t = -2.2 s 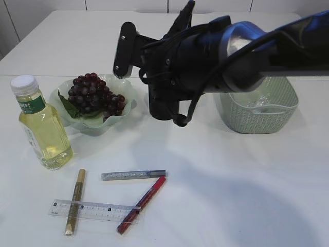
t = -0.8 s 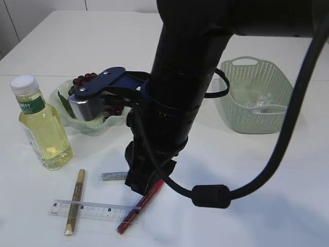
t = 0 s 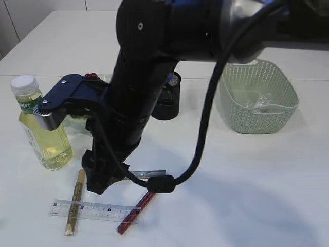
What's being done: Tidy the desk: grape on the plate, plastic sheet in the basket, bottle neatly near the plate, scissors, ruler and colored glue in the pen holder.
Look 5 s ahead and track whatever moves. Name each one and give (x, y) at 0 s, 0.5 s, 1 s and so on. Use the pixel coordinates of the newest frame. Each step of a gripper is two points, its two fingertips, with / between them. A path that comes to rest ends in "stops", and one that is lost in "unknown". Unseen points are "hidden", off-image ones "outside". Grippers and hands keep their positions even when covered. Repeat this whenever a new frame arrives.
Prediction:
robot's right gripper: (90, 196)/(99, 168) (87, 218)/(95, 191) (87, 225)/(93, 198) (89, 225)/(95, 199) (92, 228)/(97, 201) (91, 230)/(97, 203) (93, 233)/(98, 206) (93, 233)/(98, 206) (94, 233)/(99, 207) (95, 230)/(99, 211) (97, 231)/(101, 215)

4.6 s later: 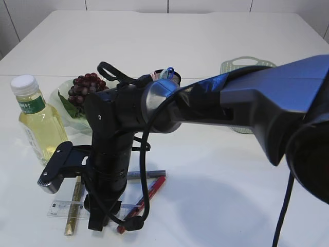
clear plastic ruler: (94, 211) (90, 206) (98, 203) (108, 179) (123, 115) (132, 67) (151, 23) (167, 3) (171, 19) (170, 41) (166, 46)
robot's right gripper: (95, 228)/(99, 212) (96, 229)/(99, 213) (95, 221)/(102, 206) (99, 201)/(111, 188) (110, 120)/(124, 111) (97, 84)/(111, 74) (148, 20)/(161, 12) (142, 9)/(156, 3) (160, 32)/(173, 30) (159, 51)/(171, 49) (156, 52)/(167, 50)

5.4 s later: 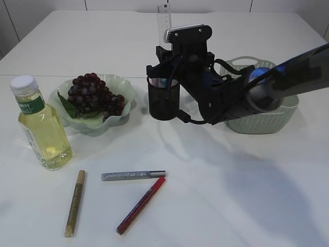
clear plastic ruler: (166, 48) (166, 49) (166, 50) (166, 50) (165, 55) (161, 76) (158, 89) stops
robot's left gripper: outside outside outside outside outside outside outside outside outside outside (2, 120)/(25, 127)
robot's right gripper: (156, 53)/(167, 50) (156, 54)/(167, 51) (155, 55)/(167, 52) (155, 55)/(167, 52) (155, 56)/(168, 52) (154, 58)/(168, 54) (153, 46)/(167, 43) (166, 61)/(183, 56) (211, 117)/(230, 112) (210, 115)/(231, 113) (214, 108)/(235, 106)

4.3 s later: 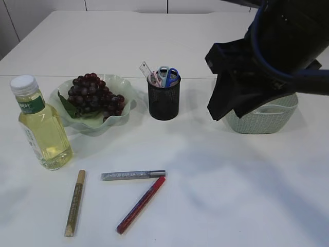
robot's left gripper: outside outside (31, 131)/(56, 134) (56, 156)/(78, 154) (62, 179)/(84, 177) (65, 186)/(86, 184) (66, 190)/(88, 188) (60, 189)/(81, 189) (61, 197)/(82, 197) (65, 198)/(85, 198) (67, 199)/(86, 200)
robot's right gripper: (210, 117)/(230, 114) (214, 108)/(235, 106) (220, 108)/(241, 105) stops

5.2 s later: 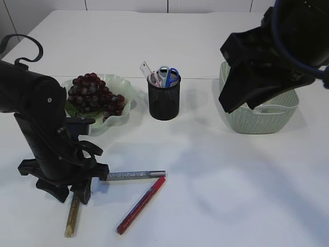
gold glitter glue pen: (75, 203) (76, 203) (77, 203) (78, 203) (79, 204) (79, 204) (72, 194) (65, 185) (68, 161) (83, 121) (98, 81)
robot's left gripper: (68, 198)/(86, 199) (70, 201)/(88, 202) (72, 201)/(87, 202) (73, 202)/(86, 203) (76, 203)/(85, 203) (78, 205)/(85, 205) (75, 210)/(79, 211) (69, 195)/(72, 196) (60, 158)/(64, 158) (68, 144)/(71, 145) (100, 86)/(103, 87)

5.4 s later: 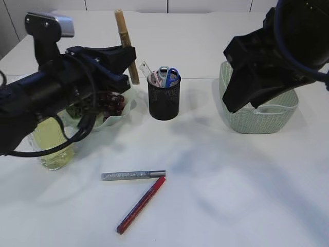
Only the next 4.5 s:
gold glitter glue pen: (127, 47) (155, 42) (167, 52) hidden hidden (162, 96) stops
robot's left gripper: (130, 54)/(133, 55) (157, 44)/(159, 44) (166, 52)/(169, 52) (161, 59)/(165, 60) (159, 59)/(165, 60) (158, 55)/(164, 57) (154, 34)/(161, 36) (134, 41)/(142, 45) (137, 83)/(145, 88) (123, 138)/(127, 144)
robot's right gripper: (226, 109)/(246, 104) (230, 108)/(250, 102) (237, 107)/(256, 100) (239, 106)/(259, 99) stops

